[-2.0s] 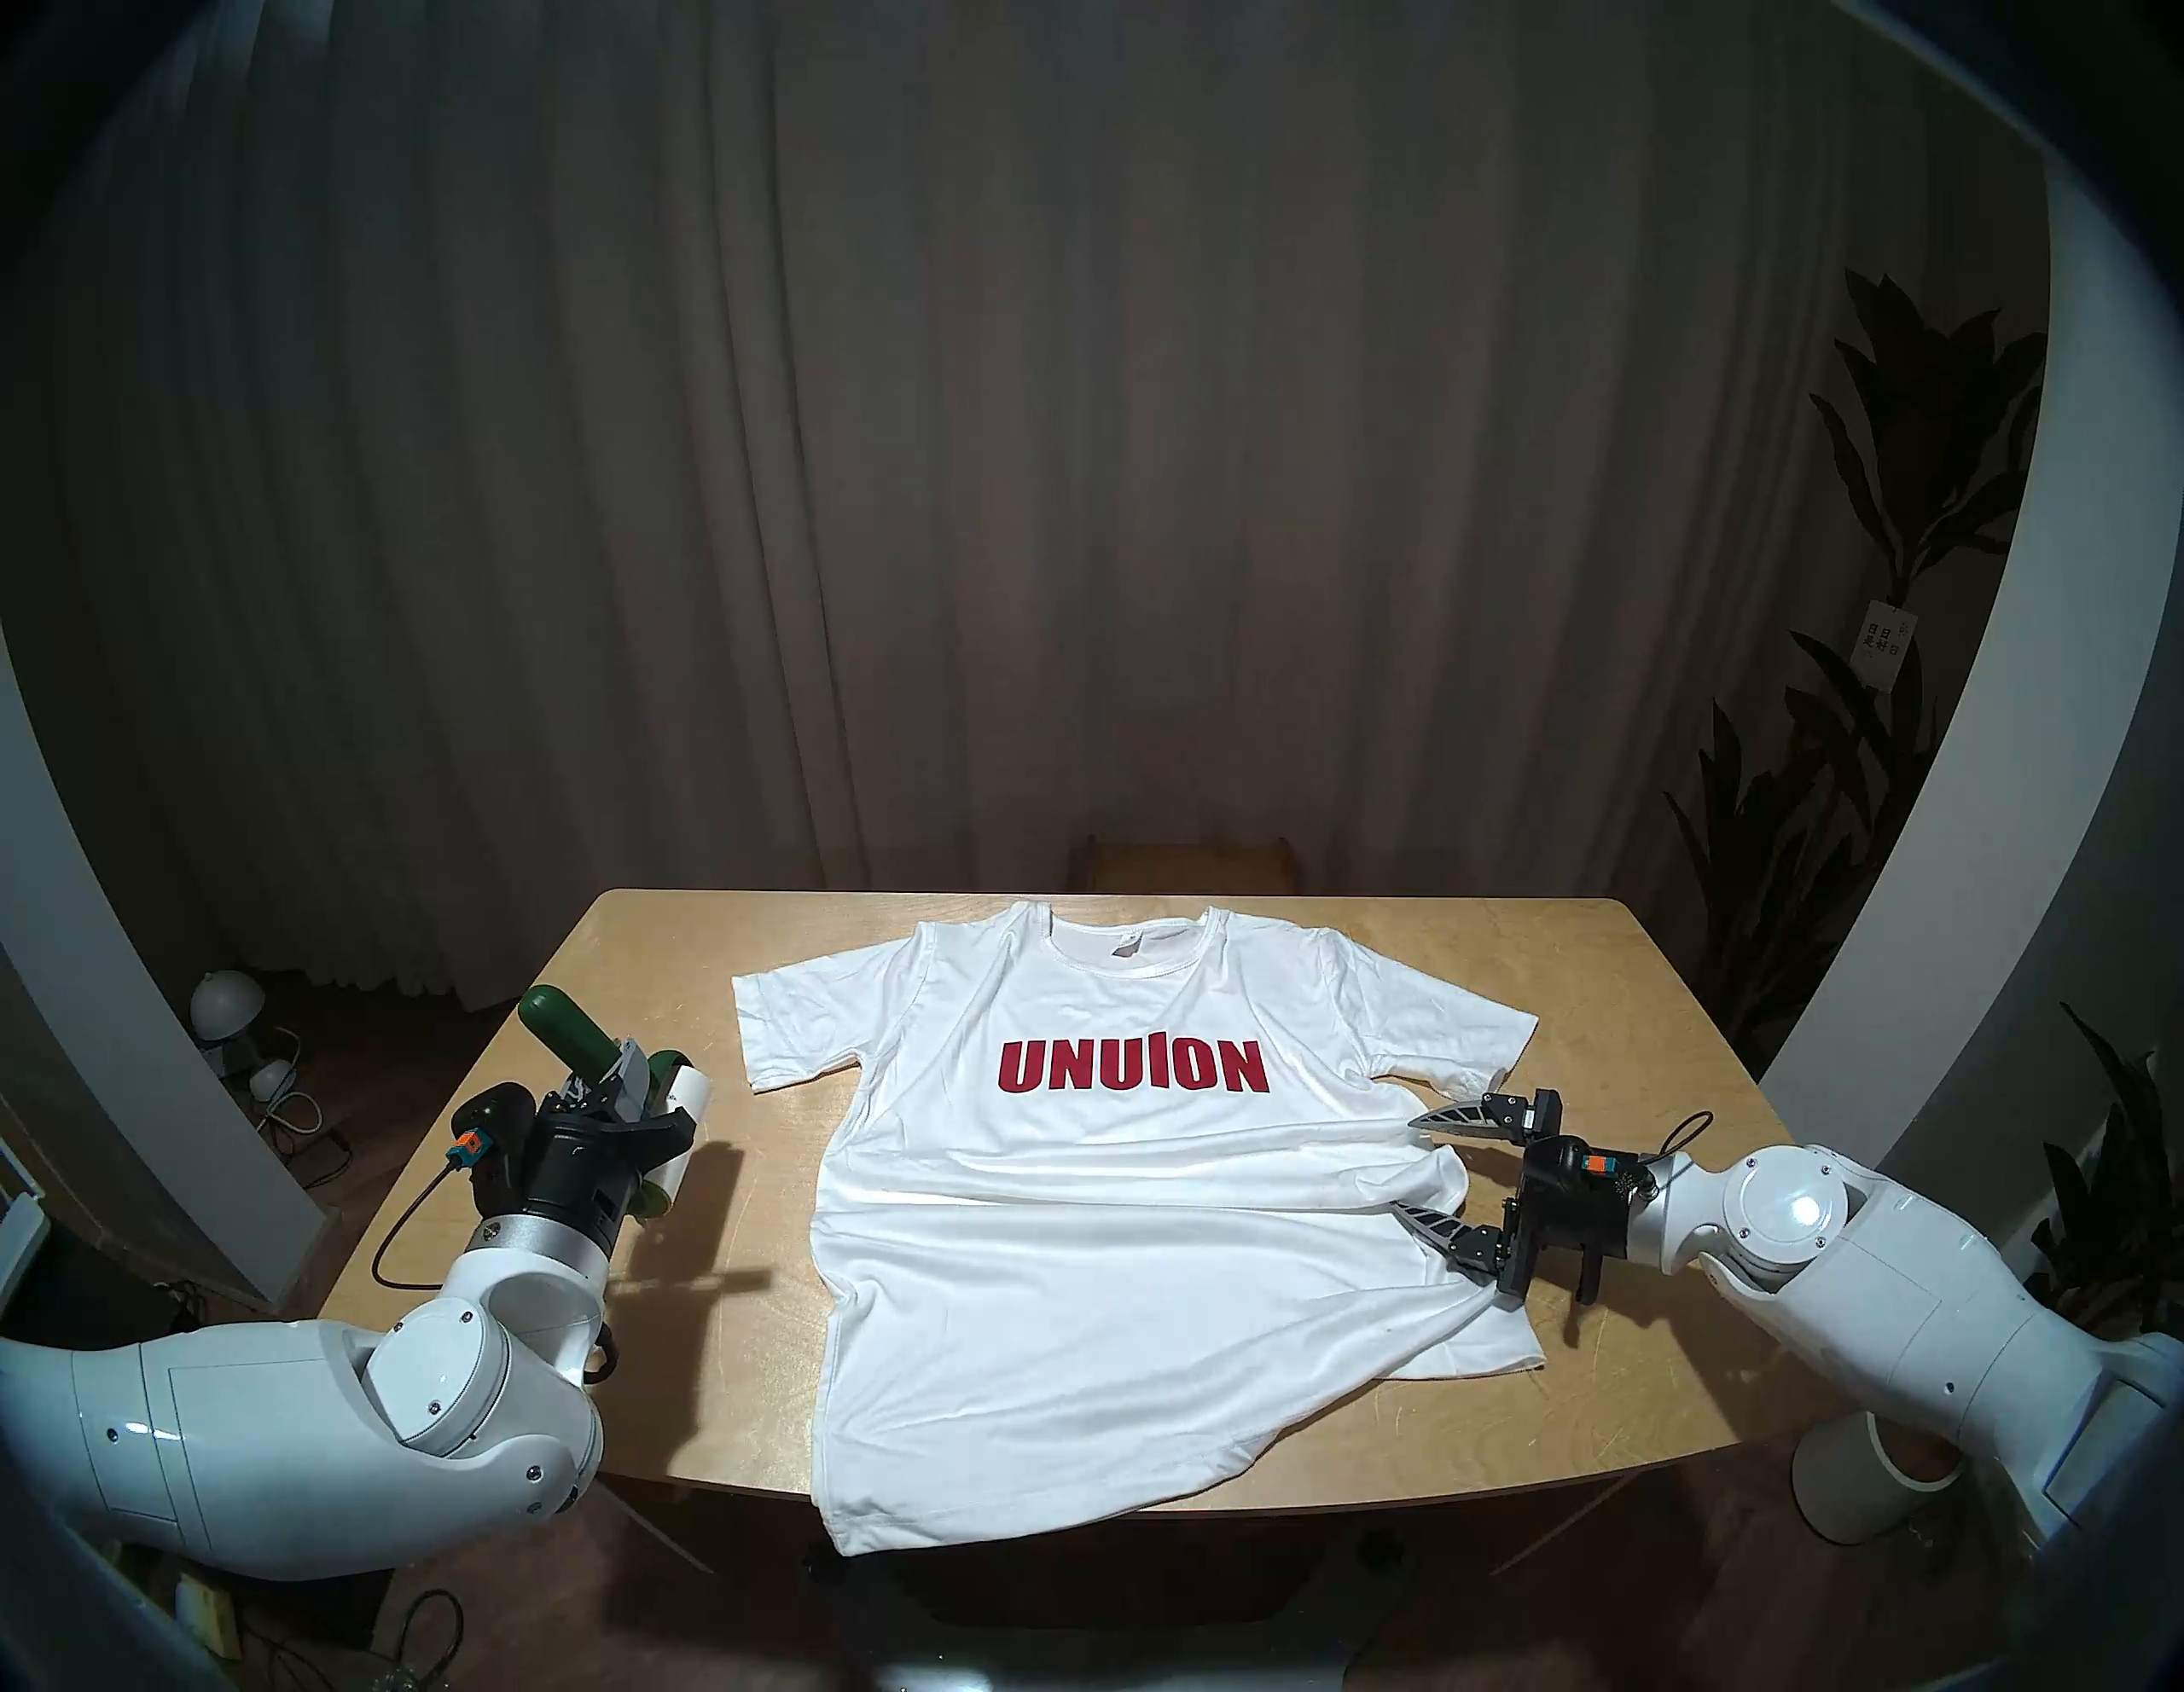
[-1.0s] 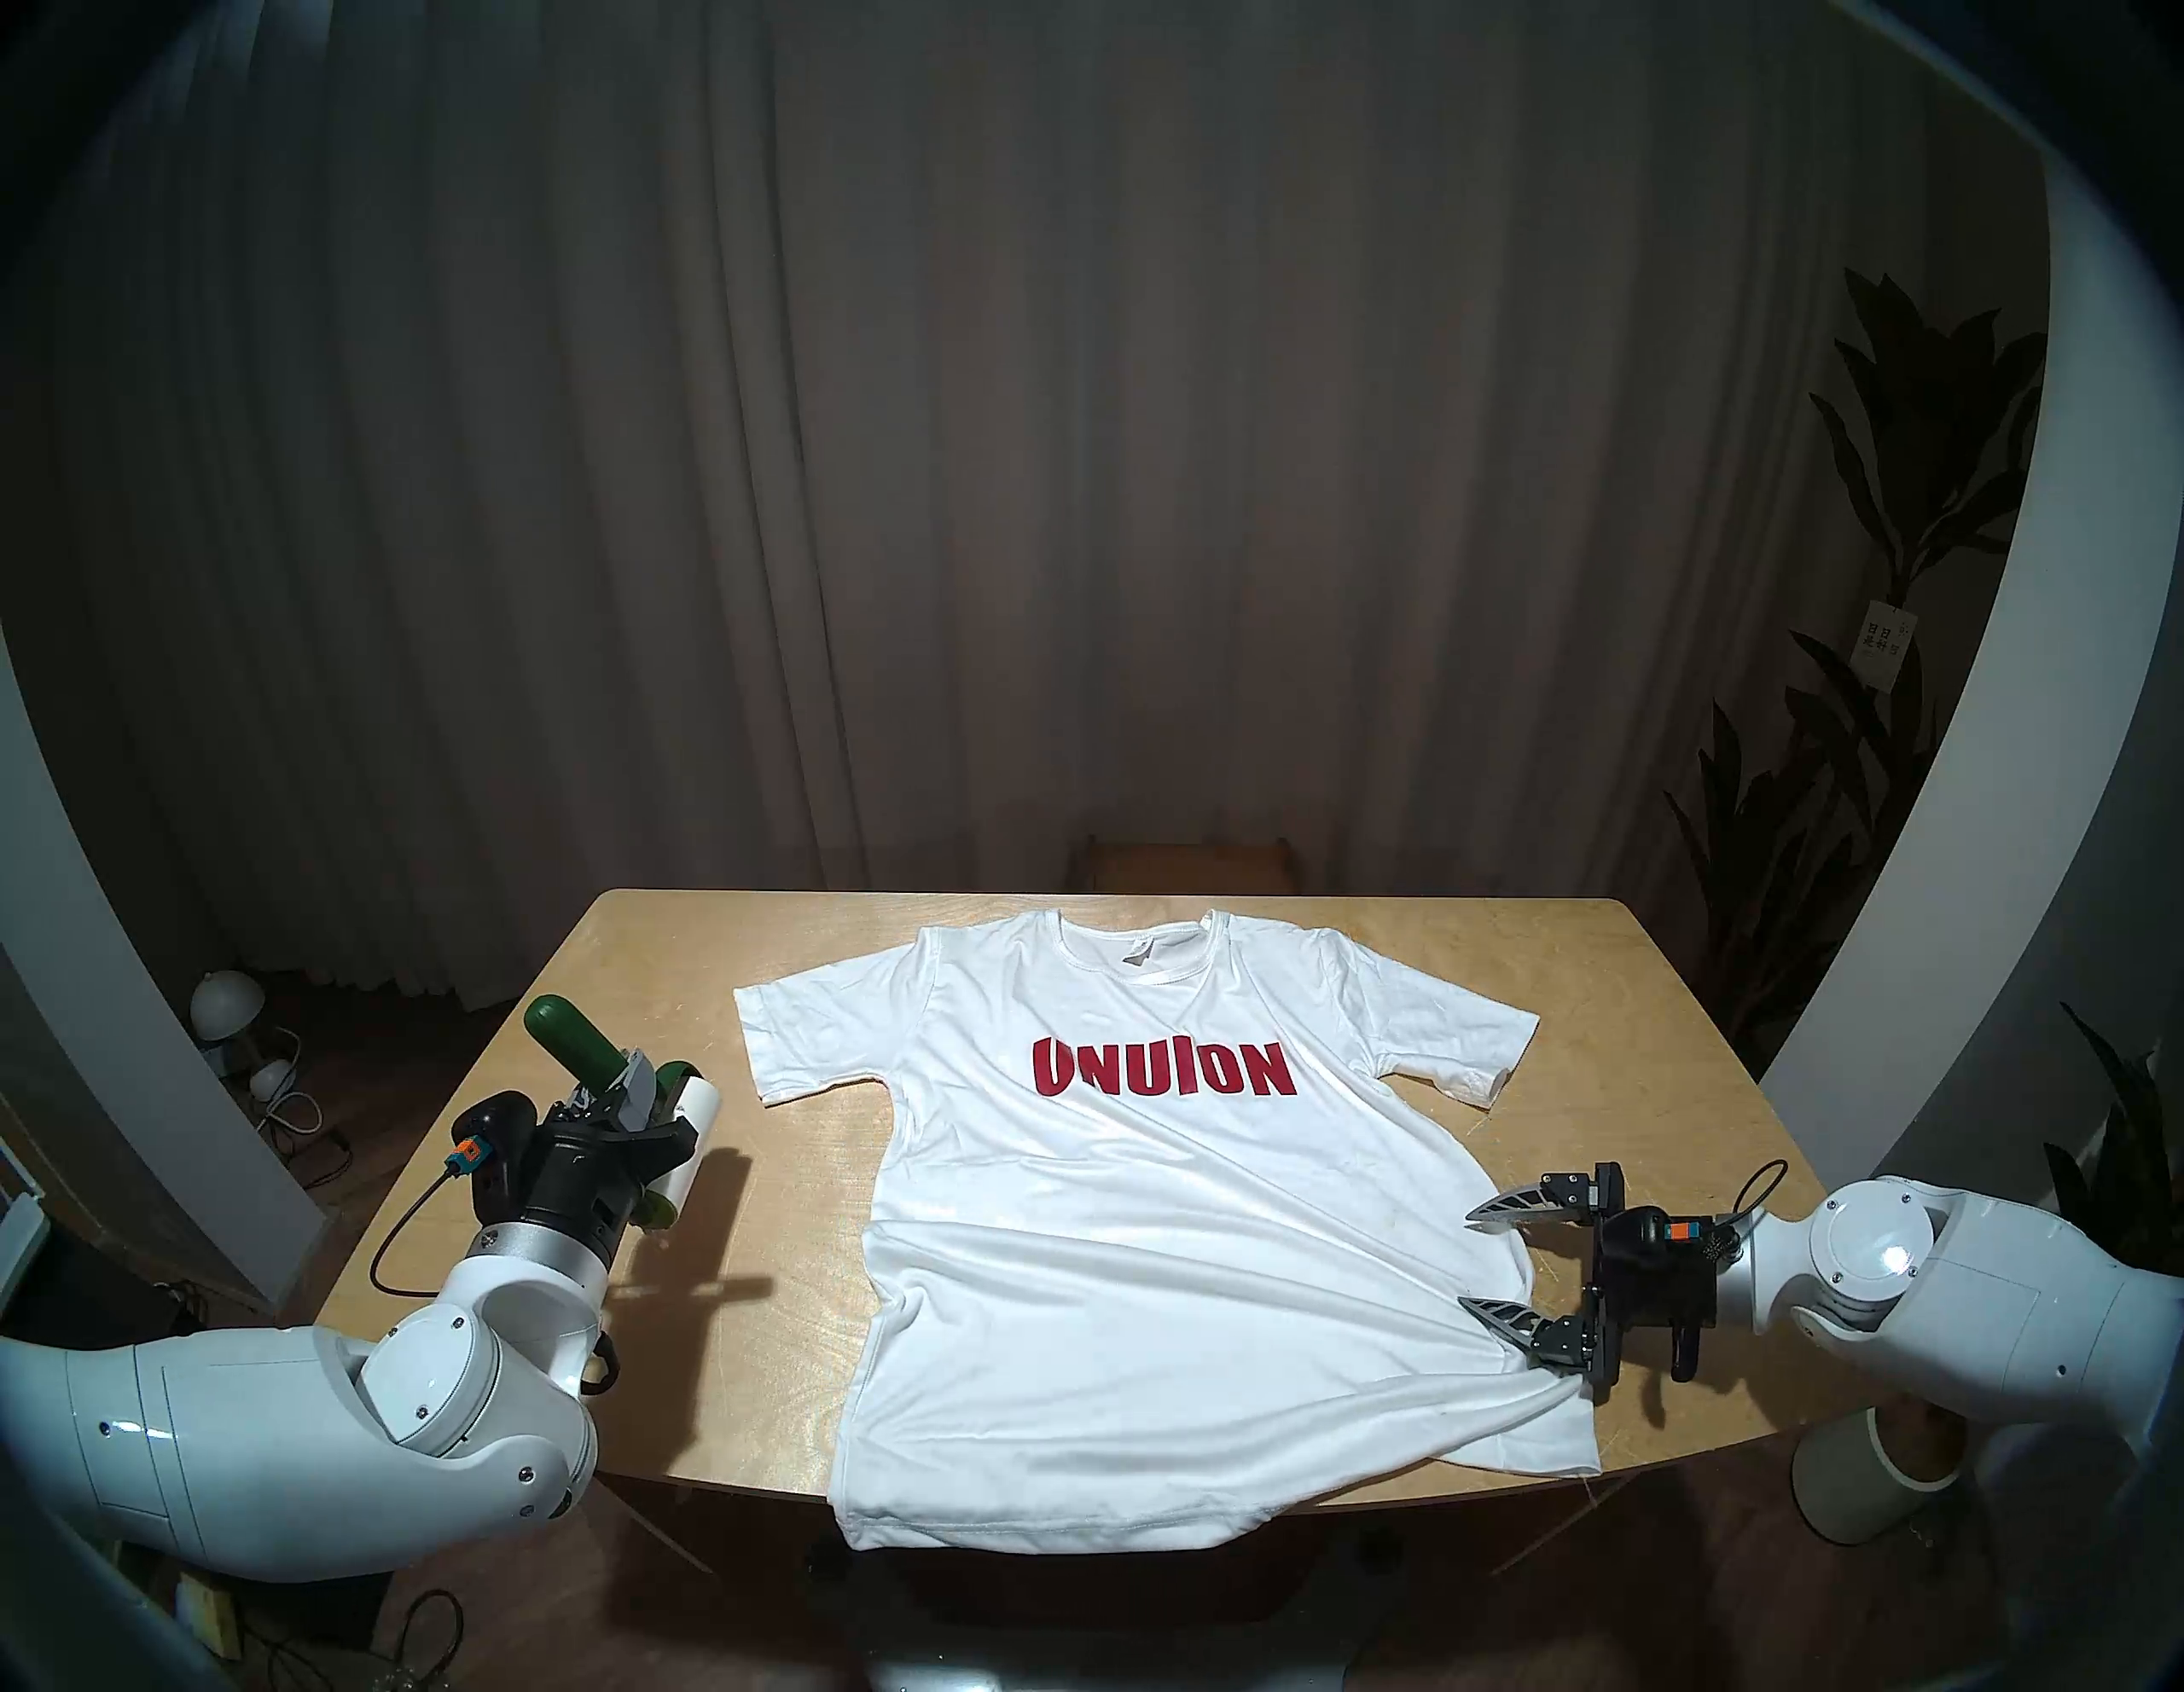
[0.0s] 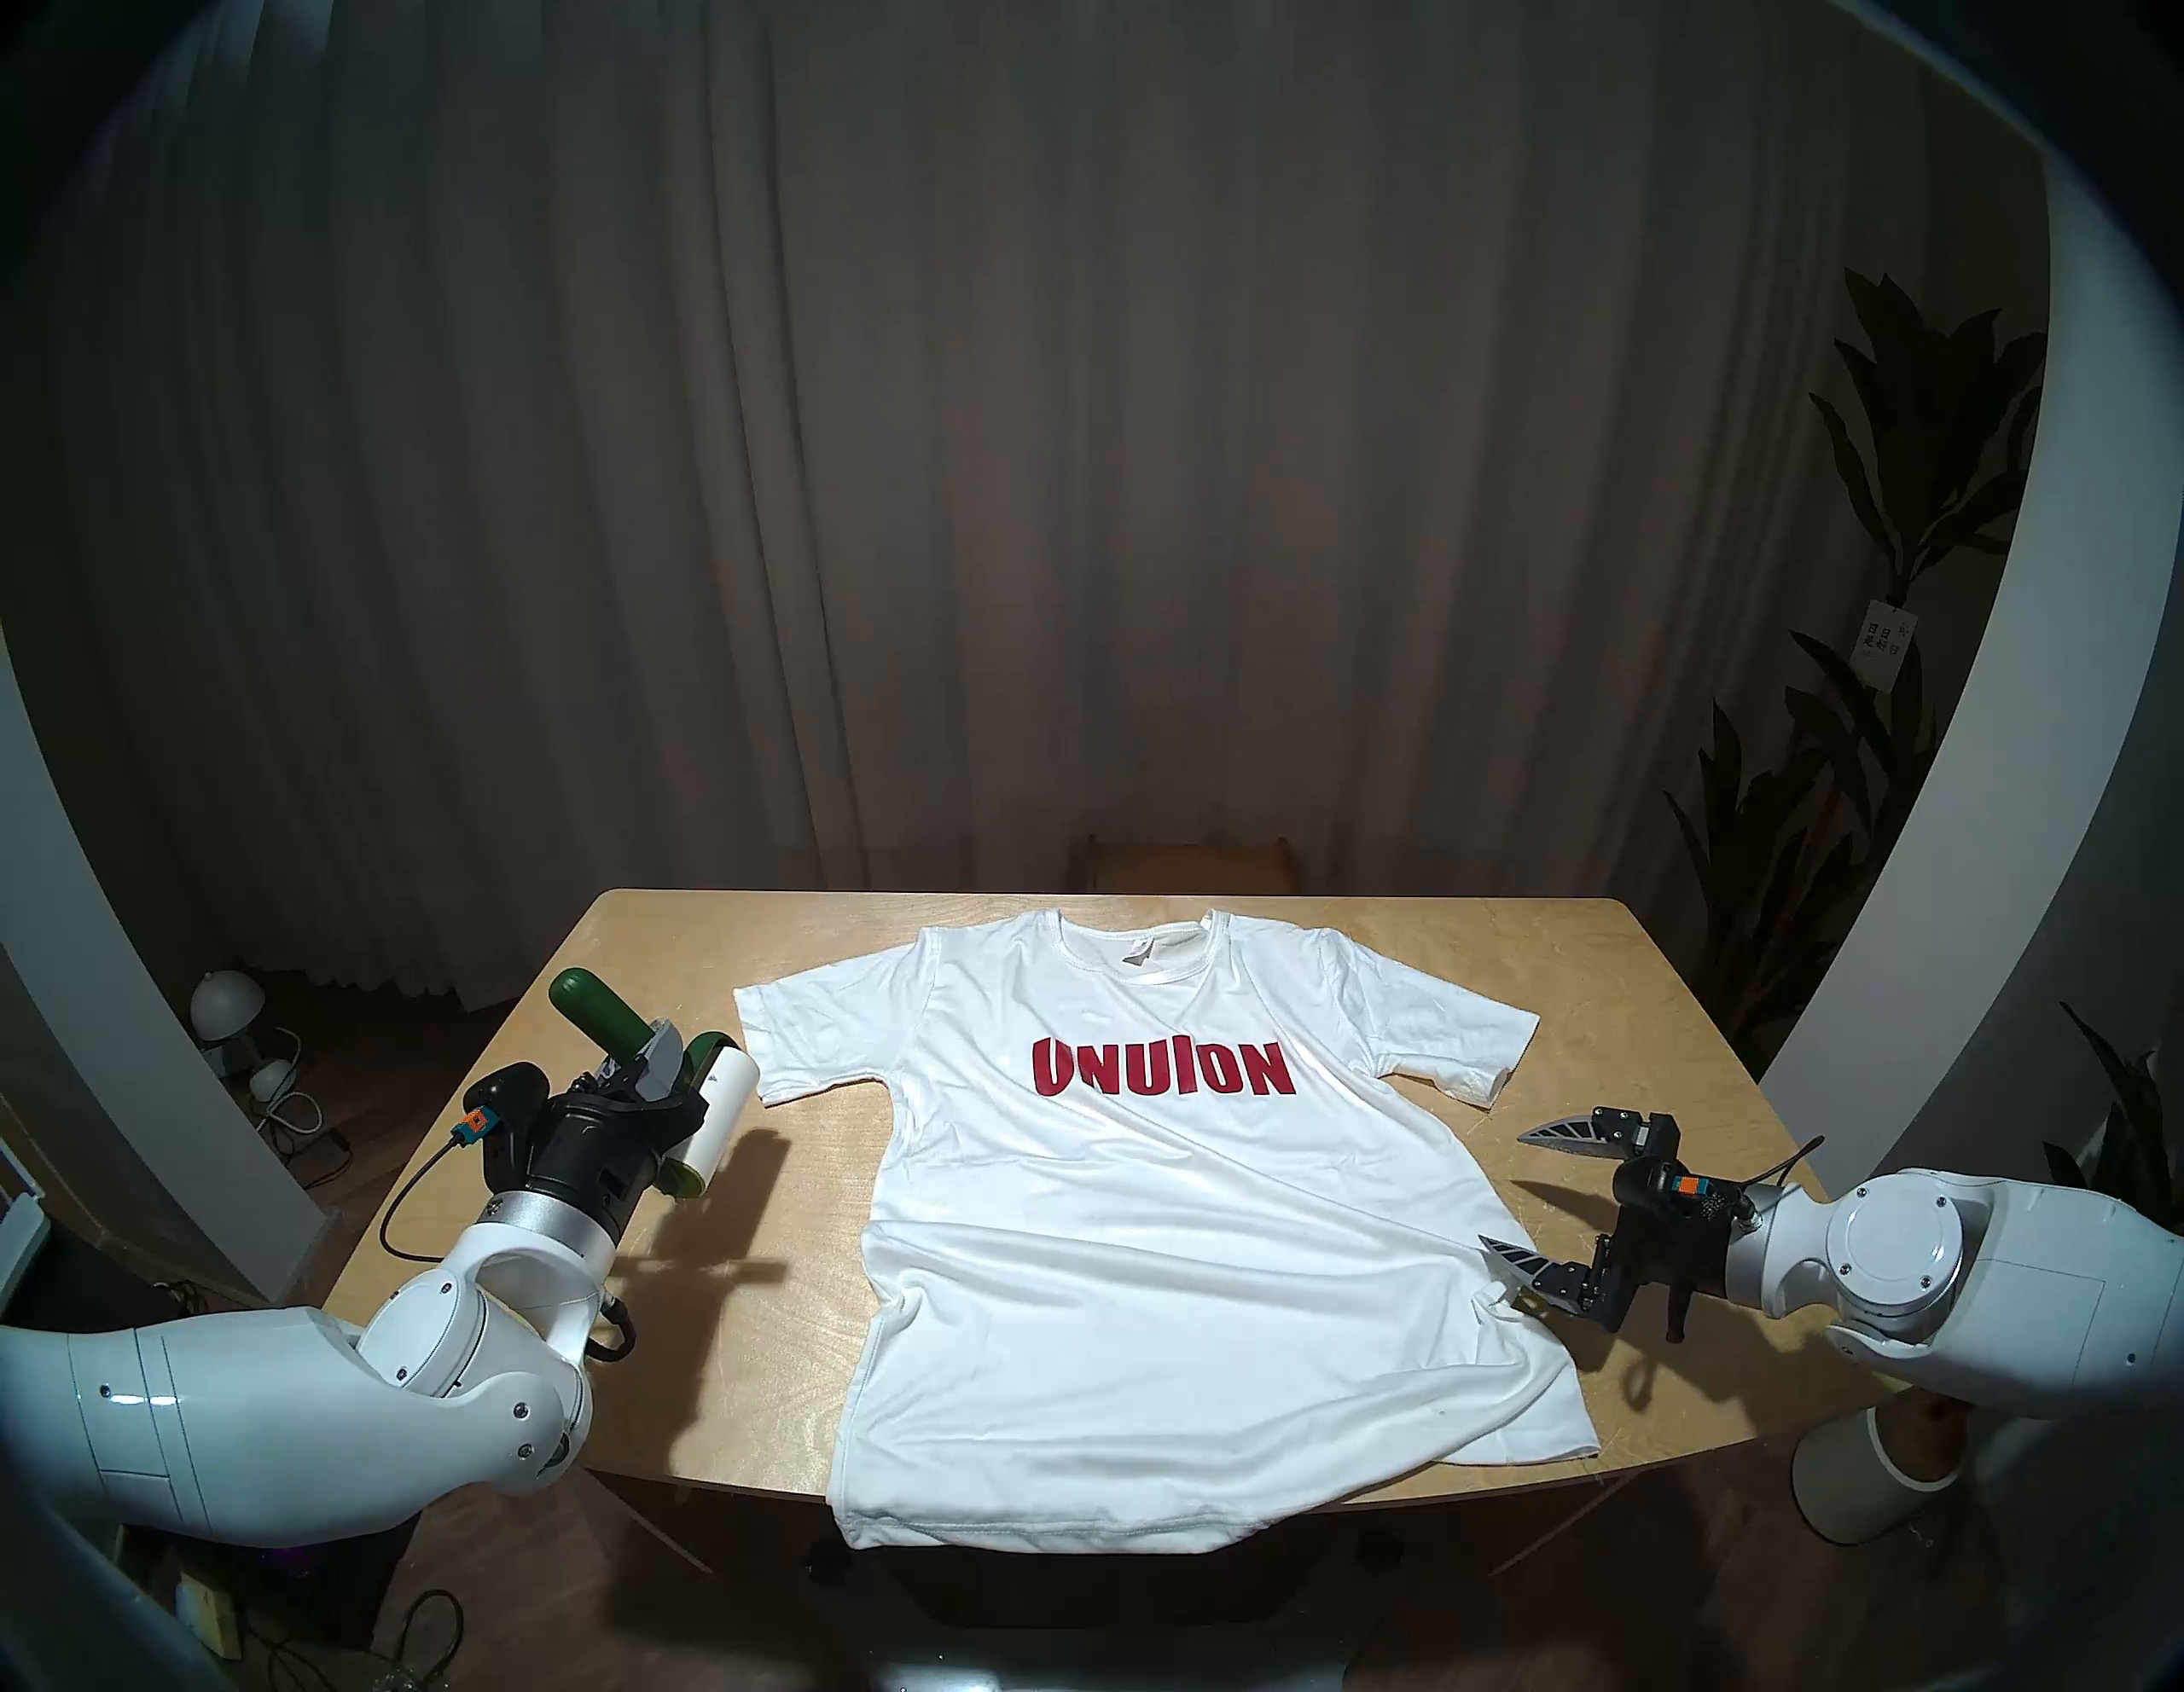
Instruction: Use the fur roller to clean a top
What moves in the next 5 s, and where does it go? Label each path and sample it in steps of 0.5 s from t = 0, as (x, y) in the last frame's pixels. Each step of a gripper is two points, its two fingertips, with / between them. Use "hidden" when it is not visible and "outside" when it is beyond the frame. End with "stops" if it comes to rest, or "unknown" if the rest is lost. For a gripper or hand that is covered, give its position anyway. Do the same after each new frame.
green-handled lint roller: (669, 1078) (662, 1071) (664, 1079) (665, 1087) (648, 1086) (644, 1077) (653, 1090) (661, 1106) (646, 1100) (607, 1074) (604, 1105)
robot's left gripper: (663, 1029)/(672, 1026) (654, 1021)/(663, 1017) (627, 1030)/(634, 1025) (648, 1043)/(654, 1038) (641, 1041)/(647, 1035) (626, 1032)/(630, 1025) (657, 1037)/(660, 1029) (646, 1071)/(647, 1063) (638, 1076)/(636, 1068) (588, 1025)/(582, 1017) (605, 1075)/(599, 1067)
robot's right gripper: (1512, 1142)/(1477, 1235) (1543, 1052)/(1484, 1126) (1522, 939)/(1439, 979) (1501, 943)/(1413, 959) (1446, 987)/(1360, 993) (1434, 971)/(1346, 973) (1427, 923)/(1338, 923) (1420, 896)/(1330, 897) (1409, 880)/(1318, 884) stops

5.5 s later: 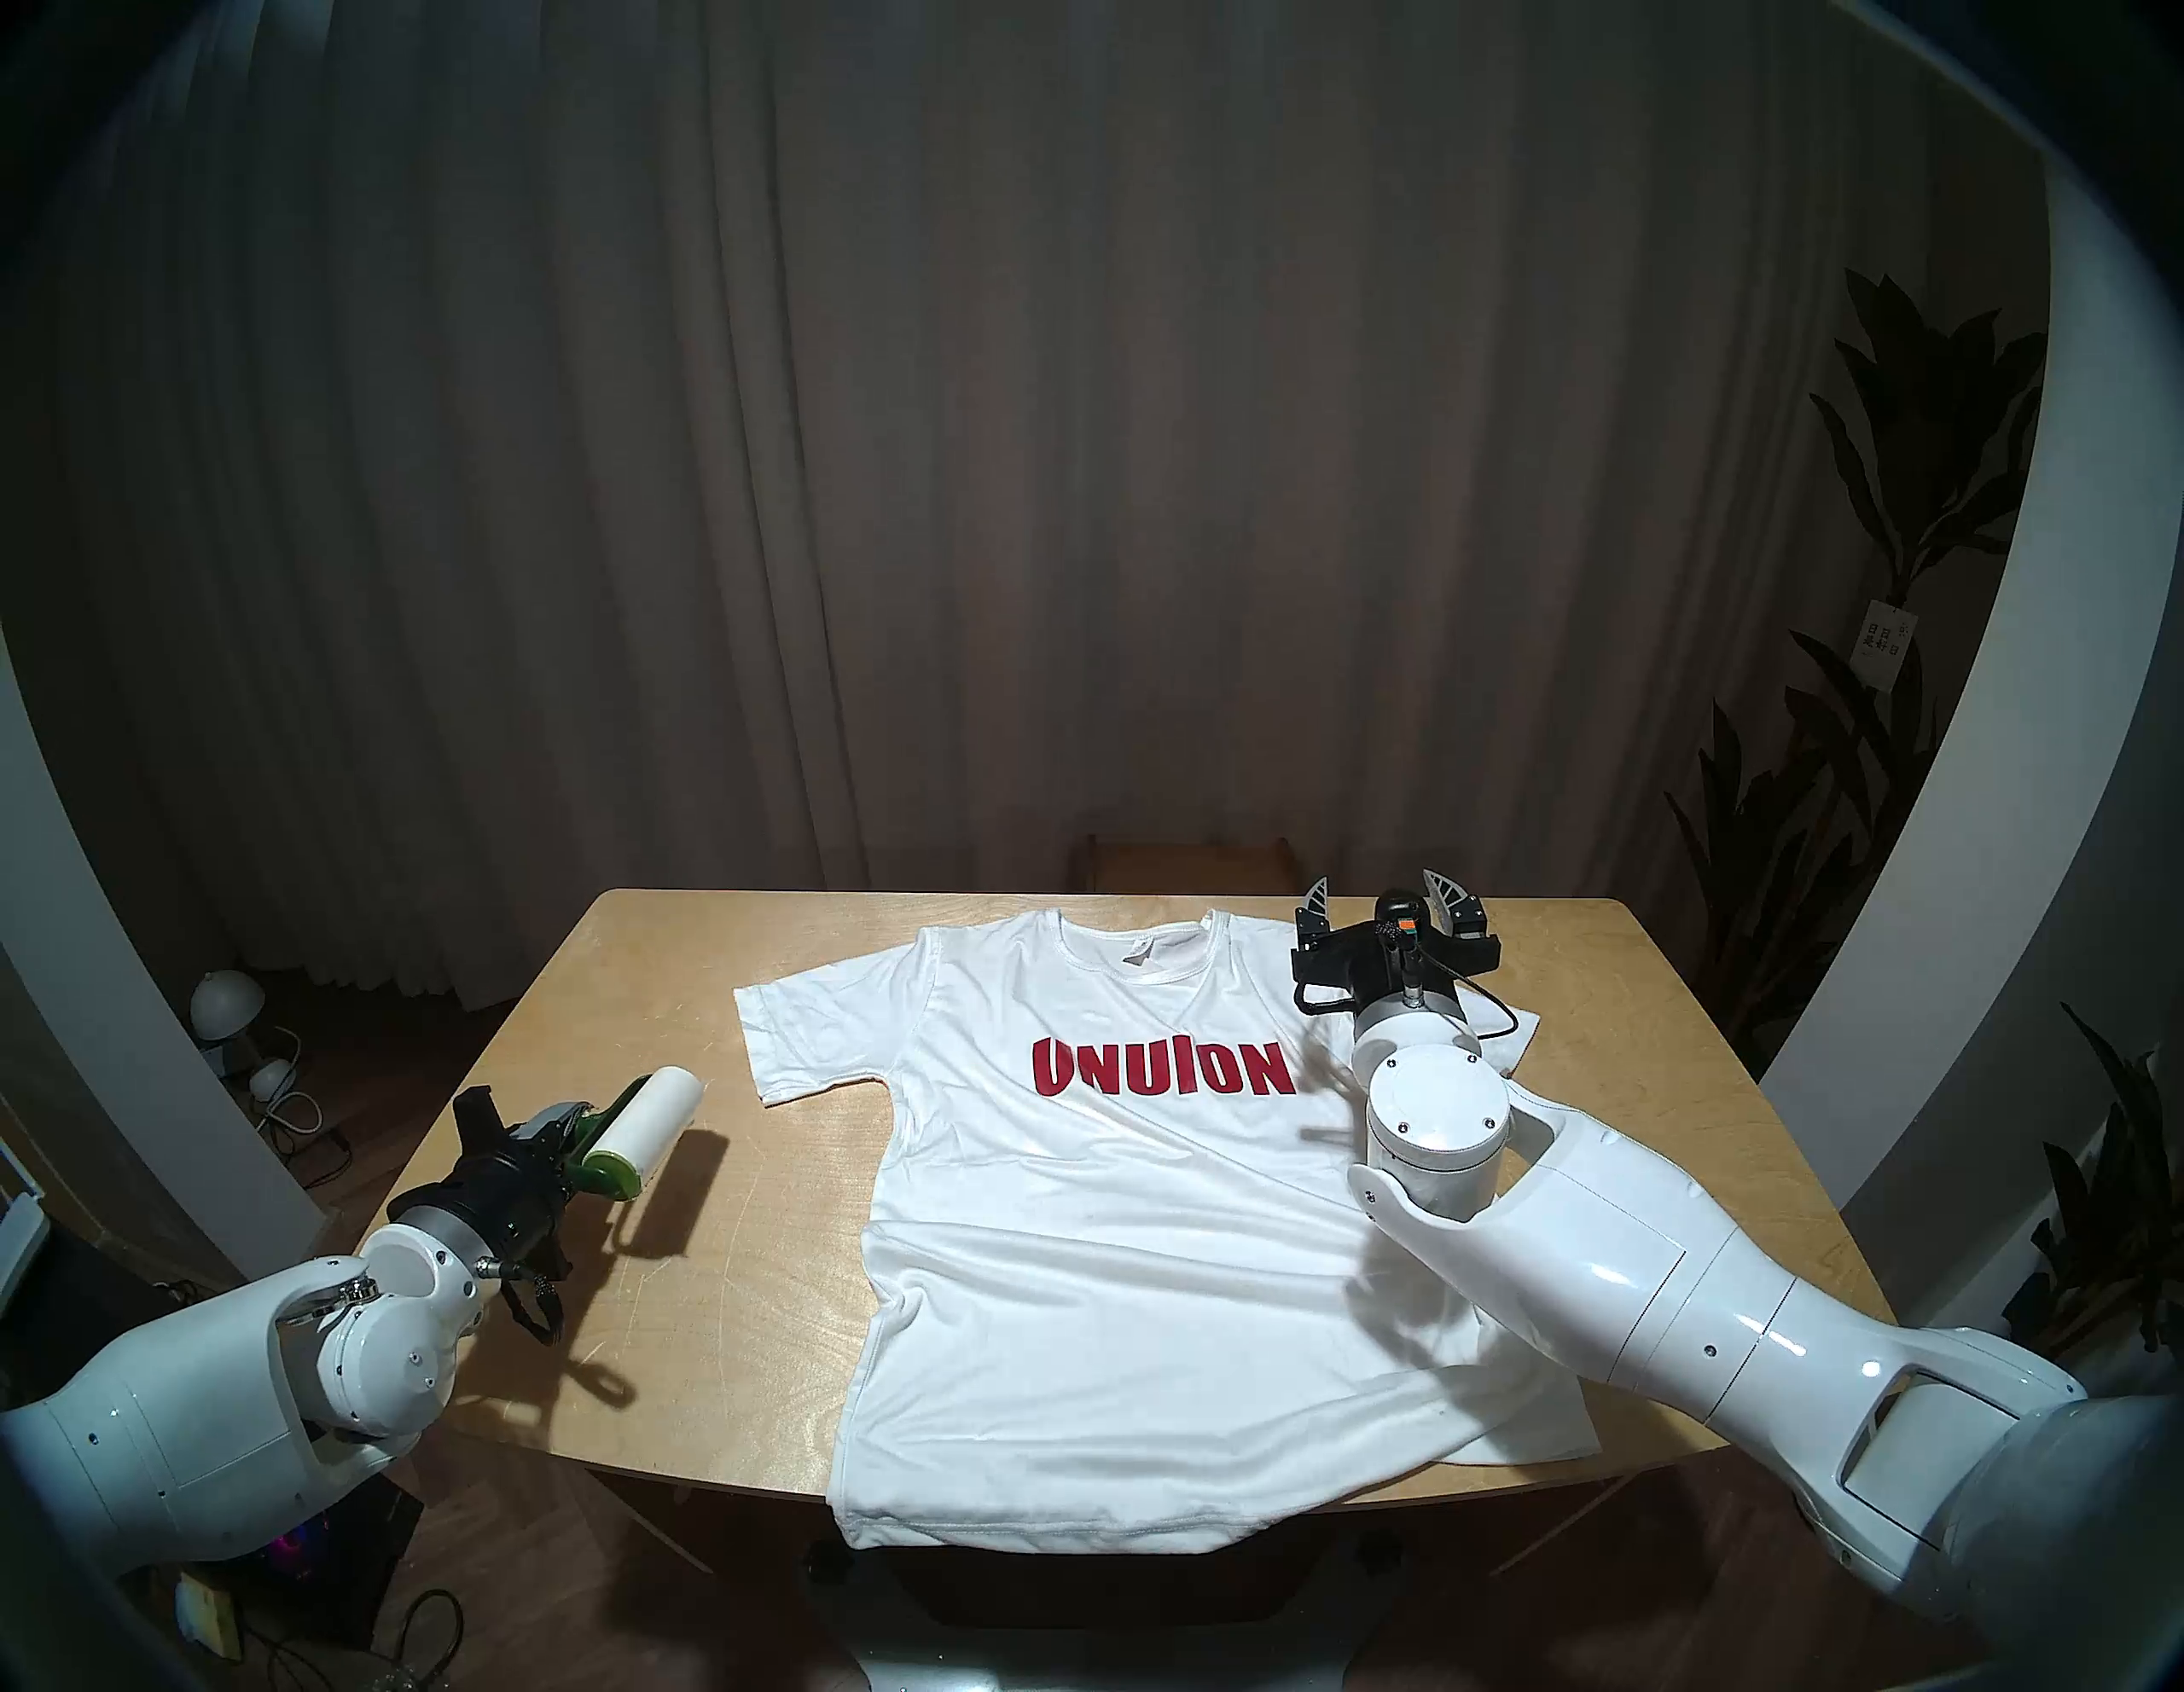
green-handled lint roller: (601, 1136) (618, 1149) (635, 1162) (652, 1179) stops
robot's left gripper: (599, 1116)/(595, 1107) (627, 1151)/(625, 1141) (633, 1154)/(633, 1144) (642, 1162)/(642, 1140) (647, 1174)/(654, 1093) (611, 1208)/(626, 1115) (536, 1089)/(575, 1007) (497, 964)/(559, 910) (505, 918)/(582, 898) (564, 909)/(567, 909) (581, 916)/(584, 916)
robot's right gripper: (1420, 873)/(1325, 879) (1447, 893)/(1351, 897) (1469, 914)/(1373, 915) (1468, 909)/(1371, 909) (1455, 905)/(1360, 907) (1449, 901)/(1355, 905) (1444, 913)/(1352, 917) (1410, 900)/(1320, 908) (1371, 865)/(1281, 881) stops

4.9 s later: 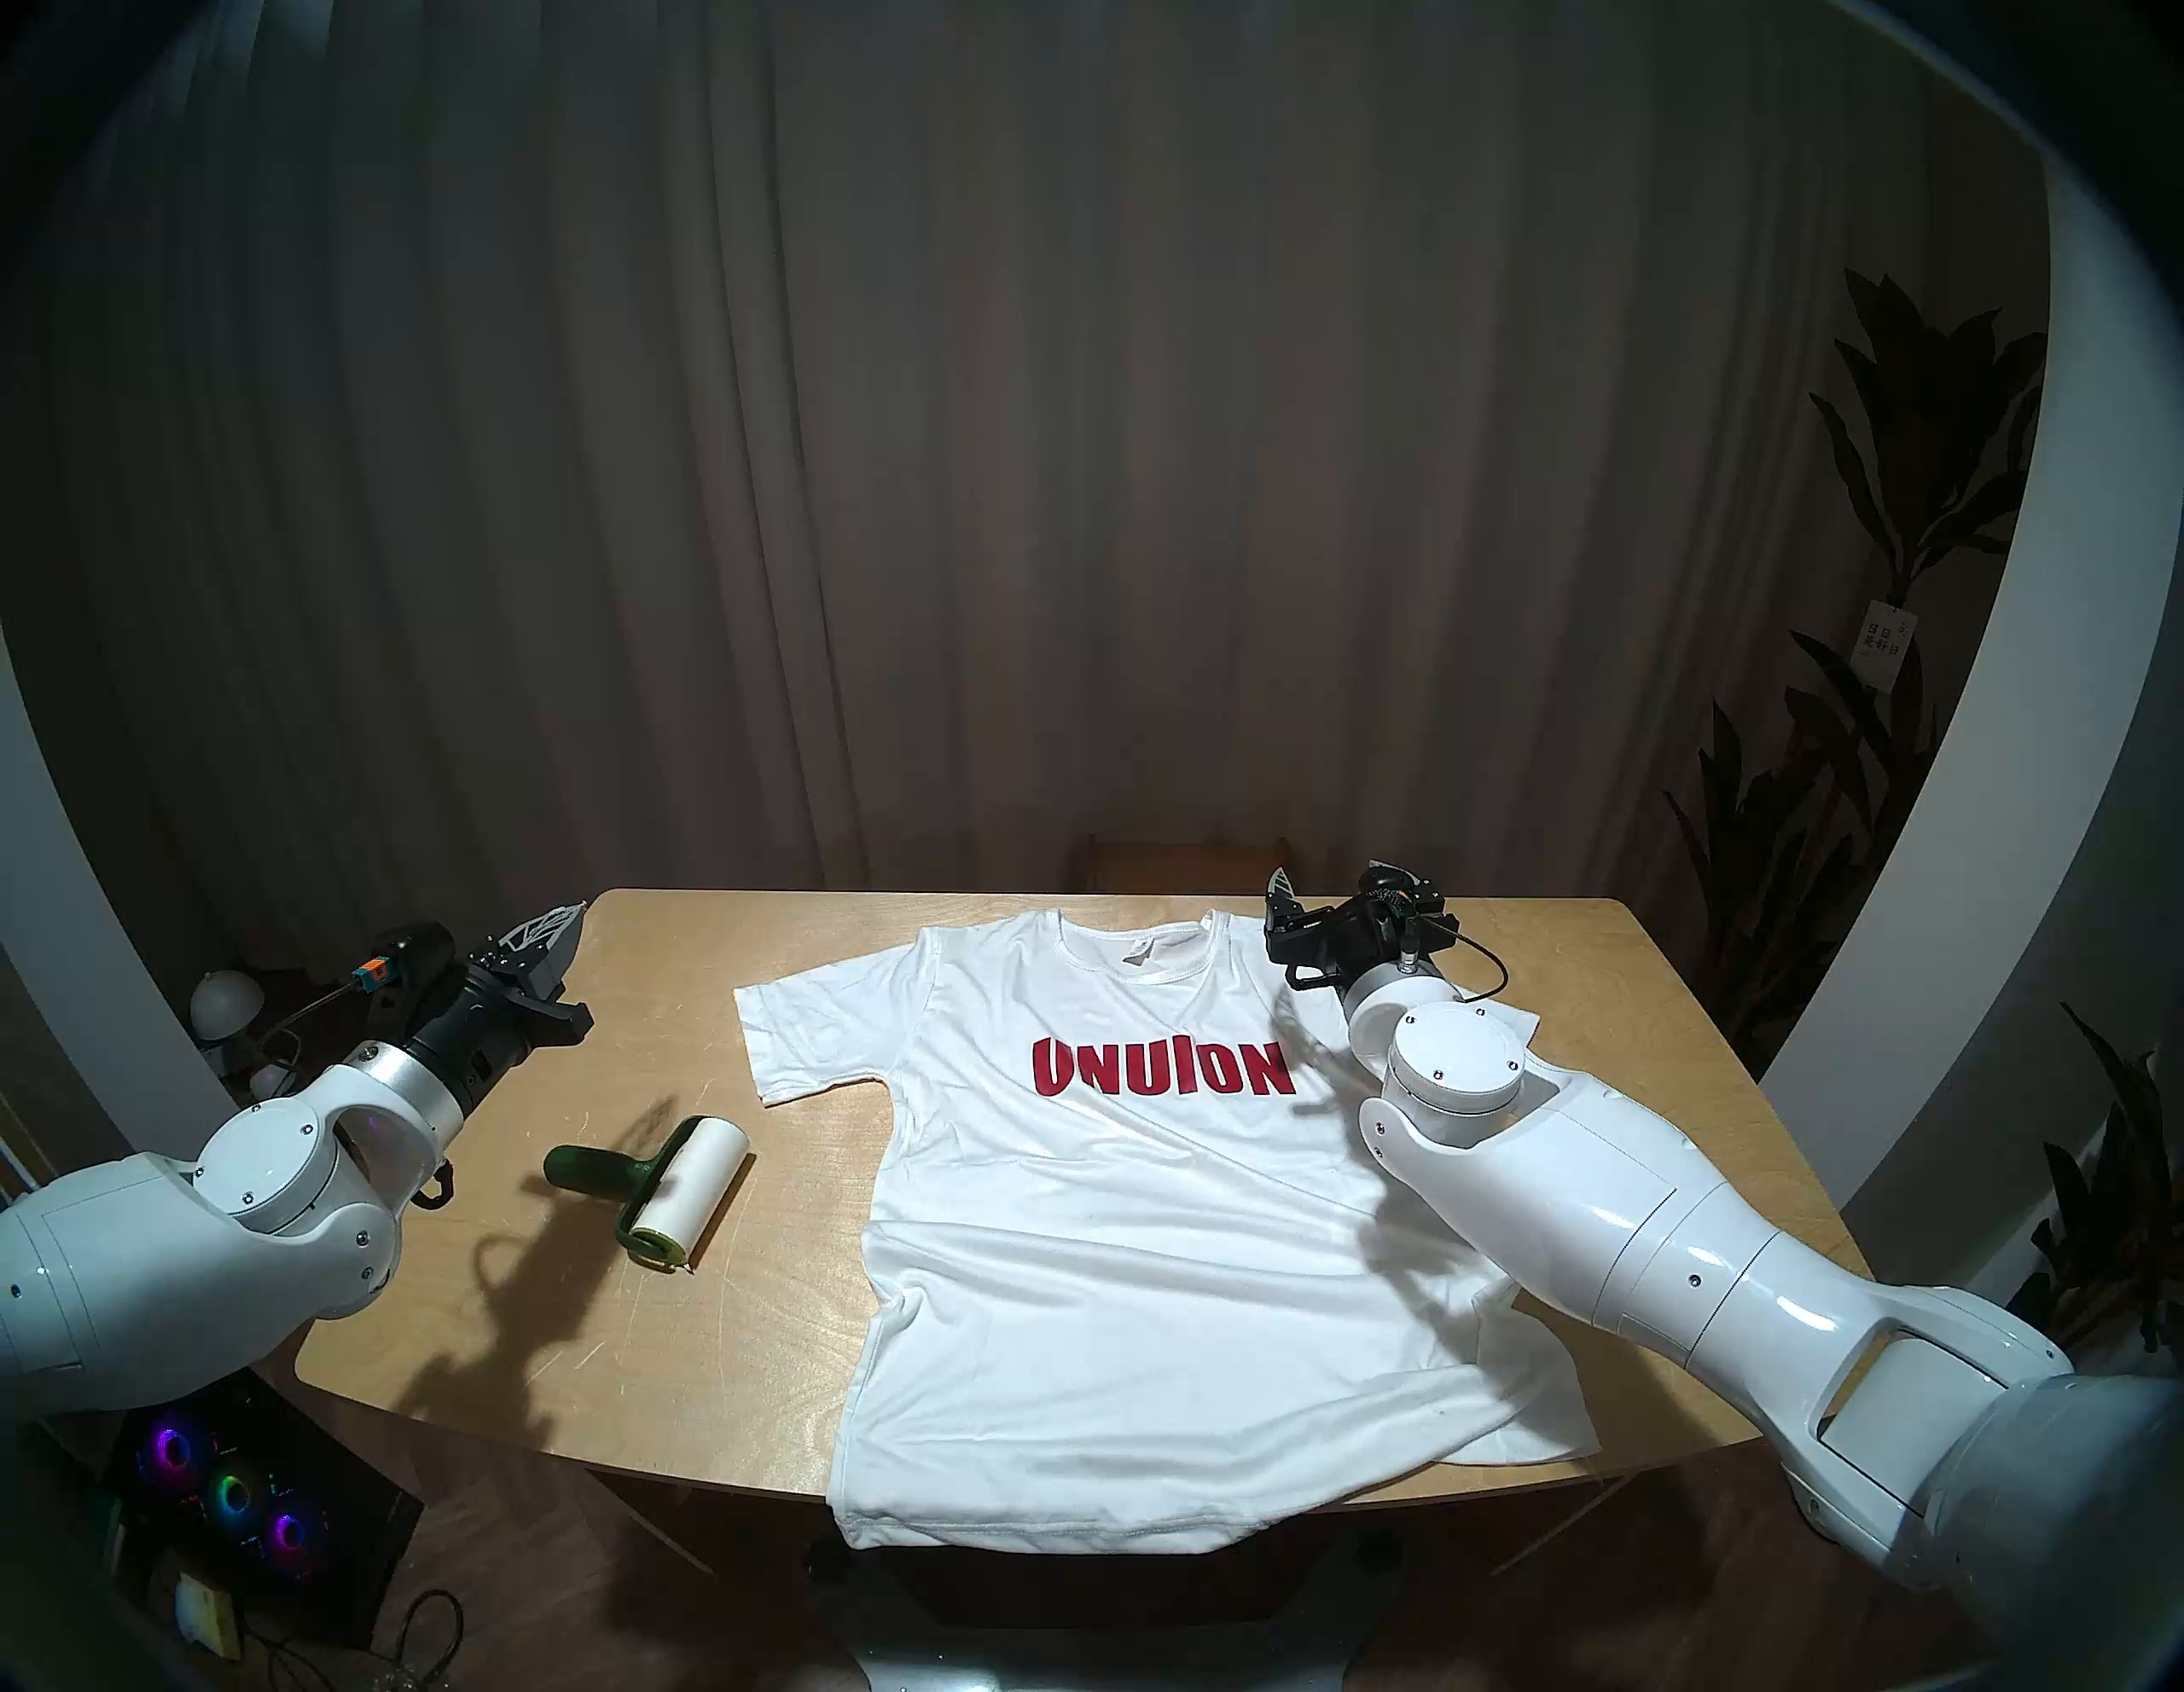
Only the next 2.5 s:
robot's left gripper: (579, 913)/(582, 914) (594, 930)/(596, 931) (620, 924)/(623, 925) (679, 924)/(682, 925) (729, 916)/(732, 917) (714, 862)/(785, 887)
robot's right gripper: (1368, 862)/(1282, 869) (1349, 861)/(1264, 863) (1338, 869)/(1255, 866) (1321, 882)/(1241, 876) (1309, 891)/(1230, 882) (1304, 890)/(1225, 880)

